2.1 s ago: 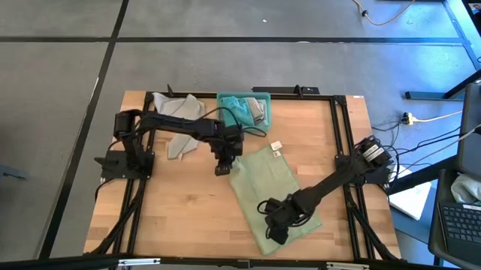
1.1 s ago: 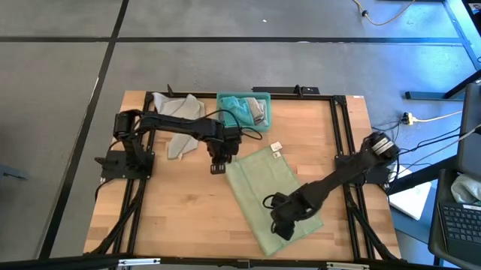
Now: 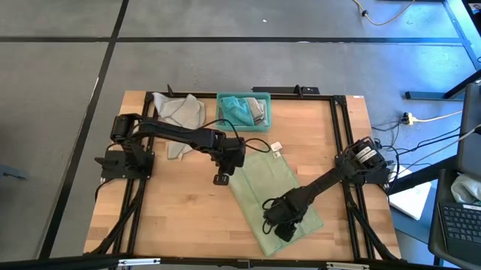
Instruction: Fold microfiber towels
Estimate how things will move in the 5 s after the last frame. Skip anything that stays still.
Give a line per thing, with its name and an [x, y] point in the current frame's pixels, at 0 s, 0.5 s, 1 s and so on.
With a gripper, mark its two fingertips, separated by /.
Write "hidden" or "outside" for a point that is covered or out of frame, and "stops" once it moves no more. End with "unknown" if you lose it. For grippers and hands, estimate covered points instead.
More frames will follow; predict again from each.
robot's left gripper: [233, 173]/[233, 173] [230, 177]/[230, 177] [232, 169]/[232, 169] [230, 171]/[230, 172] [224, 180]/[223, 181] [226, 181]/[225, 182] [227, 181]/[227, 182] [227, 181]/[227, 181] [227, 181]/[227, 181] [230, 176]/[230, 177] [250, 179]/[247, 184]
robot's right gripper: [290, 226]/[296, 217] [297, 210]/[295, 200] [298, 224]/[301, 214] [285, 241]/[293, 233] [290, 230]/[298, 226] [295, 229]/[302, 225] [291, 230]/[298, 227] [291, 233]/[298, 230] [288, 234]/[292, 233] [290, 238]/[290, 238] [288, 239]/[289, 239]

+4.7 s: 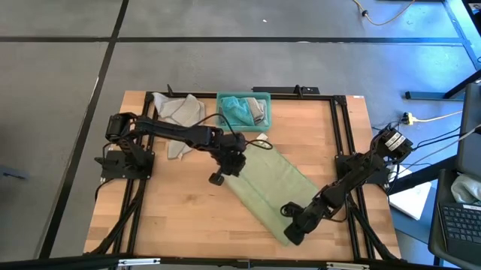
light green microfiber towel: [271, 191] [271, 191] [269, 188] [269, 188] [269, 188] [269, 188] [270, 189] [266, 189] [256, 191] [245, 192] [242, 192]
robot's left gripper: [238, 176]/[237, 177] [251, 184]/[246, 190] [261, 193]/[254, 200] [270, 209]/[263, 217] [281, 214]/[275, 222] [272, 211]/[266, 218] [259, 195]/[253, 201] [253, 184]/[249, 190] [244, 191]/[240, 197] [231, 195]/[228, 200] [223, 193]/[221, 198]
robot's right gripper: [290, 239]/[290, 239] [286, 237]/[286, 237] [278, 231]/[278, 230] [279, 232]/[279, 232] [280, 235]/[280, 235] [280, 235]/[280, 235] [286, 242]/[286, 242] [286, 242]/[286, 241] [284, 240]/[284, 240] [283, 237]/[283, 234] [260, 228]/[261, 225]

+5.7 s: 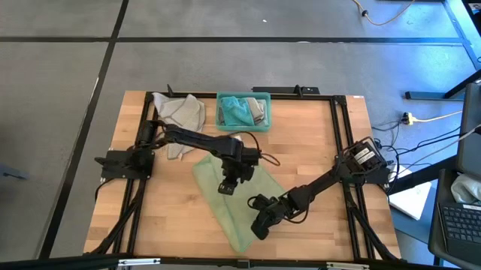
light green microfiber towel: [238, 191] [242, 196] [246, 200] [249, 203] [248, 200] [248, 197] stops
robot's left gripper: [234, 185]/[233, 190] [233, 169]/[233, 172] [219, 175]/[219, 178] [215, 176]/[215, 179] [213, 184]/[213, 187] [213, 181]/[213, 185] [213, 189]/[212, 193] [226, 195]/[225, 199] [227, 199]/[227, 203] [228, 200]/[228, 204] [231, 199]/[231, 203]
robot's right gripper: [256, 224]/[257, 223] [270, 234]/[270, 233] [277, 231]/[277, 231] [282, 222]/[282, 221] [282, 205]/[282, 204] [284, 201]/[284, 201] [291, 214]/[291, 212] [301, 231]/[300, 223] [299, 235]/[300, 227] [295, 230]/[296, 222] [295, 232]/[295, 227]

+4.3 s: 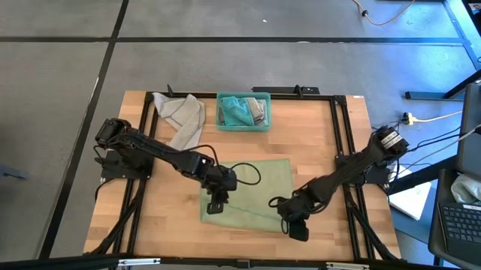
robot's left gripper: [228, 199]/[227, 203] [230, 200]/[230, 204] [236, 199]/[235, 203] [240, 196]/[240, 200] [243, 195]/[243, 199] [255, 195]/[254, 199] [260, 206]/[258, 210] [273, 213]/[270, 218] [268, 213]/[265, 218] [261, 218]/[259, 223] [249, 217]/[247, 221]

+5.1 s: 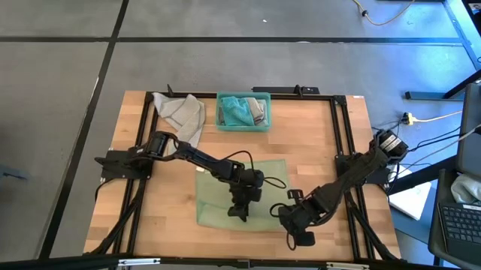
light green microfiber towel: [243, 197] [235, 195] [233, 194] stops
robot's left gripper: [246, 218]/[245, 222] [238, 218]/[236, 222] [225, 214]/[224, 219] [210, 216]/[208, 221] [198, 213]/[197, 217] [193, 211]/[192, 216] [198, 211]/[197, 218] [219, 212]/[218, 220] [233, 212]/[233, 219] stops
robot's right gripper: [291, 223]/[291, 222] [291, 223]/[291, 222] [287, 221]/[287, 220] [283, 217]/[283, 217] [283, 217]/[283, 216] [283, 217]/[282, 216] [282, 217]/[282, 217] [280, 215]/[280, 214] [279, 214]/[279, 213] [279, 208]/[279, 208] [280, 209]/[280, 209]

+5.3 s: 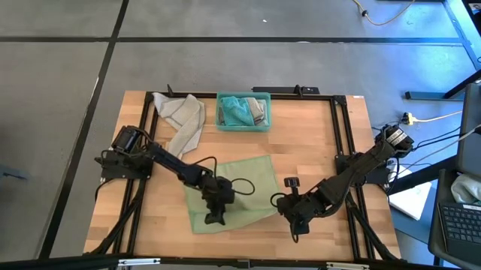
light green microfiber towel: [231, 195] [230, 195] [230, 194] [230, 194] [230, 194] [230, 194] [230, 192] [229, 187] [229, 184] stops
robot's left gripper: [226, 218]/[225, 224] [214, 221]/[213, 227] [214, 221]/[214, 226] [204, 215]/[204, 220] [196, 217]/[196, 222] [199, 216]/[198, 216] [191, 211]/[191, 211] [188, 196]/[188, 196] [188, 181]/[188, 181] [185, 173]/[185, 173] [184, 172]/[186, 175]
robot's right gripper: [282, 207]/[281, 207] [282, 207]/[282, 206] [282, 207]/[282, 206] [284, 208]/[284, 208] [285, 210]/[285, 210] [285, 211]/[285, 210] [278, 205]/[278, 204] [270, 182]/[270, 182] [267, 163]/[267, 163] [264, 155]/[264, 154] [262, 159]/[262, 155]

